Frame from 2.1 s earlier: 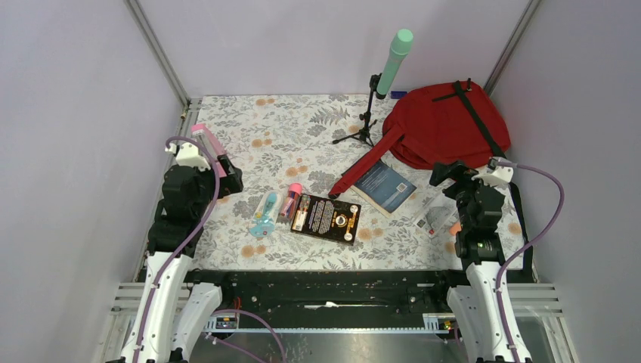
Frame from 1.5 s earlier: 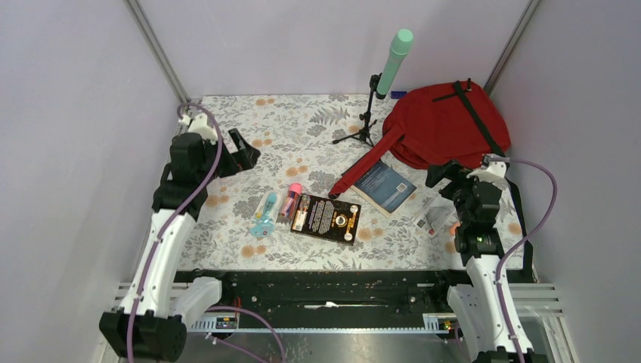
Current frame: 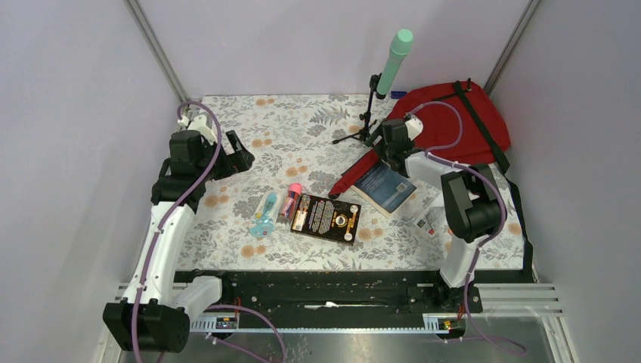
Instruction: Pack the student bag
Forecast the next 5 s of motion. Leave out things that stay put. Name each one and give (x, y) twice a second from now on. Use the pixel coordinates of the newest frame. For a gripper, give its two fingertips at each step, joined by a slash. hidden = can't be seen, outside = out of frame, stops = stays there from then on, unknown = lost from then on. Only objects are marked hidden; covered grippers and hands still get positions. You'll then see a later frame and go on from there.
red backpack: (445, 126) (446, 126) (447, 126) (455, 136) (453, 159) (453, 161) (459, 160) (456, 160) (454, 149) (457, 144) (453, 157)
robot's left gripper: (226, 165)/(253, 157) (227, 165)/(254, 157) (227, 165)/(254, 157) (229, 165)/(255, 157) (231, 165)/(257, 157) (235, 165)/(260, 157) (236, 166)/(261, 158) (237, 166)/(261, 158) (237, 166)/(261, 158) (238, 166)/(262, 158) (247, 165)/(270, 160)
robot's right gripper: (370, 140)/(387, 154) (379, 145)/(392, 158) (389, 147)/(389, 147) (418, 131)/(418, 131) (402, 179)/(405, 182) (412, 150)/(424, 165) (464, 115)/(480, 138) (460, 108)/(472, 131) (468, 83)/(474, 106) (481, 73)/(486, 95) (477, 105)/(476, 125)

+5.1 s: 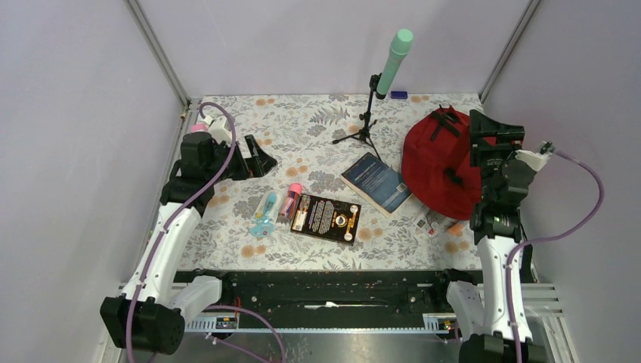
red backpack: (451, 163) (451, 165) (452, 165) (453, 165) (455, 165) (443, 169) (427, 173) (415, 176) (414, 174) (421, 167) (427, 171)
clear plastic stationery packet: (437, 213) (437, 213) (437, 213) (437, 213) (437, 213) (429, 220) (420, 229) (414, 236) stops
orange highlighter: (462, 223) (462, 223) (462, 223) (462, 223) (462, 223) (457, 230) (450, 239) (446, 245) stops
robot's left gripper: (252, 164)/(276, 161) (269, 169)/(292, 171) (332, 187)/(353, 195) (391, 179)/(413, 178) (414, 187)/(428, 186) (405, 191)/(405, 191) (396, 175)/(396, 175) (389, 175)/(390, 175) (395, 169)/(396, 169) (385, 162)/(404, 168) (344, 146)/(363, 169)
robot's right gripper: (474, 110)/(474, 131) (459, 130)/(468, 154) (450, 147)/(462, 170) (446, 159)/(459, 181) (447, 159)/(462, 181) (459, 155)/(479, 176) (441, 145)/(463, 159) (390, 184)/(412, 178) (384, 194)/(409, 186) (437, 165)/(440, 165) (455, 147)/(458, 146)

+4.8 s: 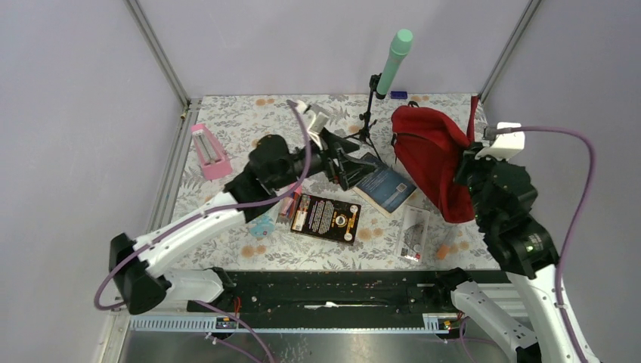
red backpack: (438, 160) (404, 195) (383, 206) (380, 202) (367, 184) (359, 175) (358, 175) (361, 175) (361, 175) (361, 175) (353, 192)
robot's left gripper: (360, 147)/(378, 165) (314, 154)/(338, 177) (313, 165)/(328, 198) (336, 177)/(344, 192) (322, 162)/(322, 162) (314, 155)/(314, 155) (317, 158)/(317, 158) (318, 160)/(318, 160) (317, 161)/(317, 161) (305, 153)/(327, 170) (277, 172)/(301, 188)
robot's right gripper: (461, 148)/(464, 148) (434, 169)/(437, 168) (395, 172)/(397, 172) (383, 168)/(385, 168) (396, 140)/(427, 132) (399, 164)/(429, 154) (360, 180)/(378, 168) (309, 204)/(324, 189) (310, 192)/(316, 187) (313, 185)/(313, 185) (317, 186)/(317, 186)

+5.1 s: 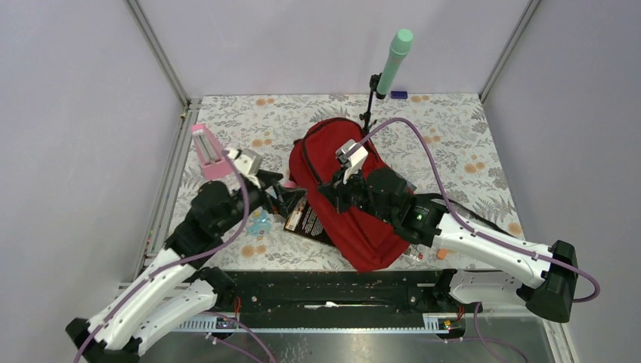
red backpack: (352, 195) (352, 197) (352, 197) (353, 198) (352, 201) (351, 204) (351, 207) stops
robot's left gripper: (284, 175)/(307, 189) (310, 197)/(327, 209) (314, 195)/(325, 201) (322, 202)/(322, 202) (313, 208)/(313, 208) (307, 215)/(307, 215) (287, 209)/(309, 217) (291, 174)/(318, 181) (304, 168)/(313, 170) (312, 170)/(312, 170) (309, 173)/(310, 173)
robot's right gripper: (318, 187)/(318, 187) (317, 187)/(317, 187) (317, 188)/(317, 188) (314, 190)/(314, 190) (301, 169)/(301, 169) (305, 142)/(305, 142) (309, 147)/(309, 147) (307, 157)/(307, 157) (309, 158)/(309, 158) (318, 155)/(318, 155) (337, 149)/(337, 149)

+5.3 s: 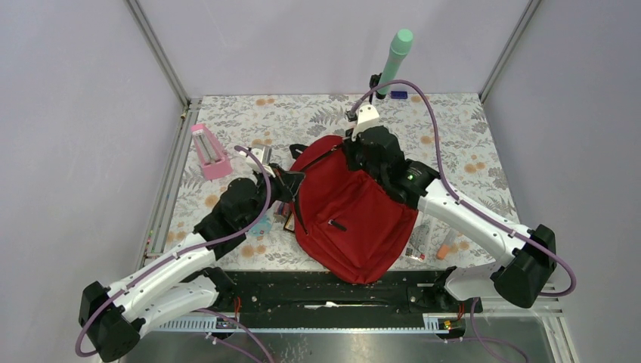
red backpack: (354, 211) (349, 210) (348, 211) (348, 211) (349, 212) (350, 213) (349, 213) (346, 212) (334, 206) (332, 204) (339, 200)
robot's left gripper: (303, 173)/(303, 173) (284, 179)/(284, 179) (281, 186)/(294, 188) (298, 151)/(322, 164) (319, 159)/(340, 180) (309, 153)/(333, 173) (313, 167)/(323, 175) (311, 165)/(311, 166) (299, 156)/(299, 156) (295, 153)/(296, 153) (293, 166)/(293, 166)
robot's right gripper: (345, 147)/(345, 147) (372, 144)/(372, 144) (368, 149)/(368, 149) (364, 152)/(364, 152) (364, 153)/(364, 153) (362, 155)/(362, 155) (363, 157)/(363, 157) (376, 163)/(376, 163) (385, 173)/(385, 173) (390, 164)/(390, 164) (385, 127)/(385, 127)

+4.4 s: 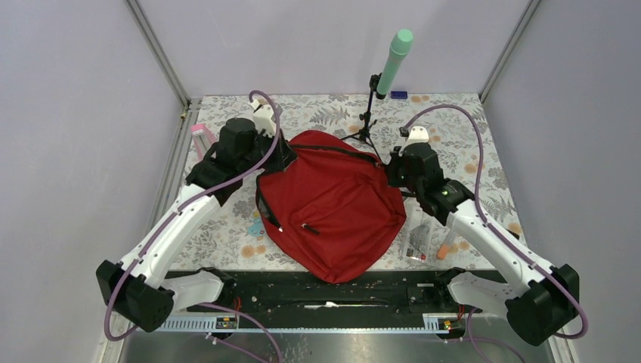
red backpack: (332, 205) (338, 201) (339, 202) (337, 206) (337, 206) (337, 206) (337, 206) (338, 203) (354, 188) (386, 170) (388, 184)
robot's left gripper: (295, 154)/(296, 154) (293, 161)/(293, 161) (273, 177)/(297, 179) (227, 161)/(257, 157) (225, 168)/(255, 164) (226, 168)/(256, 164) (226, 169)/(256, 164) (226, 169)/(256, 164) (242, 165)/(271, 165) (250, 166)/(277, 167) (269, 190)/(294, 190)
robot's right gripper: (388, 168)/(388, 168) (389, 125)/(389, 125) (375, 138)/(402, 134) (341, 172)/(366, 168) (288, 199)/(310, 193) (277, 201)/(301, 193) (295, 194)/(307, 190) (321, 178)/(321, 178) (389, 122)/(389, 122) (441, 100)/(441, 100) (445, 127)/(445, 127)

